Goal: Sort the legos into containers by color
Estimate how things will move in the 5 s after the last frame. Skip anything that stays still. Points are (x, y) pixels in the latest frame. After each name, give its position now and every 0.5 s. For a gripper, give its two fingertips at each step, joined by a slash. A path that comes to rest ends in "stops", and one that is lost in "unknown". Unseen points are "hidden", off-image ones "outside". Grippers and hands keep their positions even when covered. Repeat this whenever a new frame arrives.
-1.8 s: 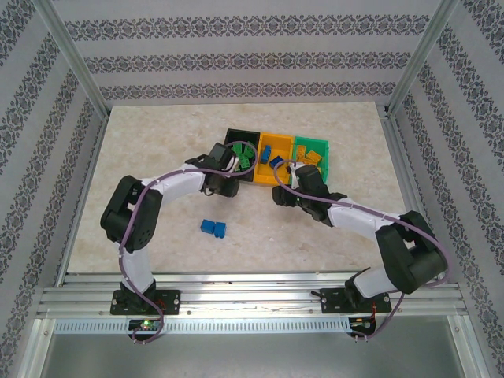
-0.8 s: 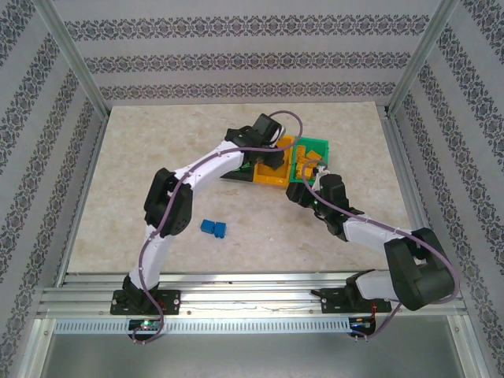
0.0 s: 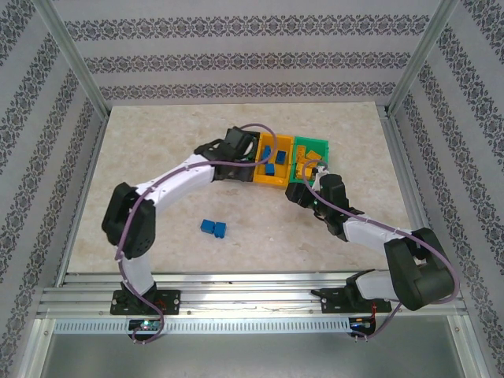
blue lego brick: hidden (196, 179) (196, 177) hidden hidden hidden (279, 165) stops
robot's left gripper: (232, 162)/(247, 169) (189, 169)/(207, 173) (183, 171)/(200, 173) (193, 178)/(202, 179) (200, 168)/(208, 168) (251, 151)/(260, 153) (262, 155)/(274, 159) (230, 188)/(243, 192) (199, 217)/(215, 219) (195, 227)/(208, 219) (199, 224)/(210, 211)

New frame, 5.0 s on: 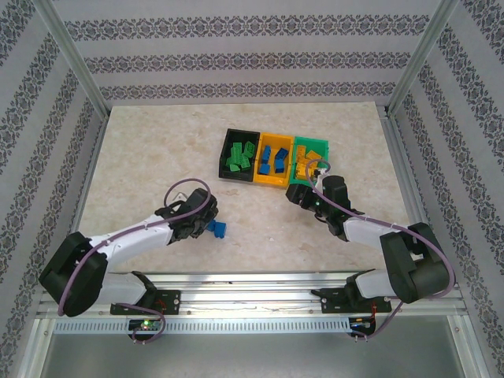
blue lego brick: (208, 226) (208, 226) hidden hidden hidden hidden (272, 159) hidden (272, 159) stops
robot's left gripper: (200, 224)/(210, 211) (199, 228)/(208, 214) (206, 232)/(215, 219) (205, 224)/(210, 217) (241, 181)/(248, 176) (273, 154)/(281, 152) (266, 155)/(280, 153) (257, 155)/(271, 155) (238, 173)/(253, 174) (208, 210)/(223, 210) (209, 230)/(224, 231)

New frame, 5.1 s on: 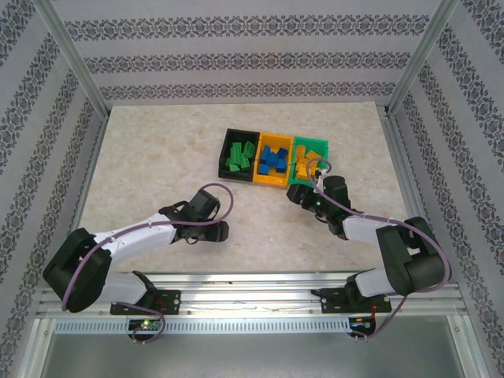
robot's left gripper: (209, 231)/(224, 233) (216, 230)/(229, 233) (221, 222)/(230, 224) (261, 163)/(270, 166) (276, 137)/(286, 140) (265, 146)/(279, 151) (212, 164)/(239, 173) (145, 188)/(175, 185) (137, 186)/(165, 182) (146, 177)/(173, 176) (147, 175)/(174, 174)
robot's right gripper: (289, 189)/(299, 193) (289, 188)/(299, 193) (289, 188)/(299, 192) (289, 187)/(300, 192) (290, 186)/(300, 191) (290, 186)/(301, 191) (298, 182)/(310, 187) (329, 172)/(349, 181) (351, 183)/(377, 195) (333, 178)/(360, 182) (325, 172)/(352, 173)

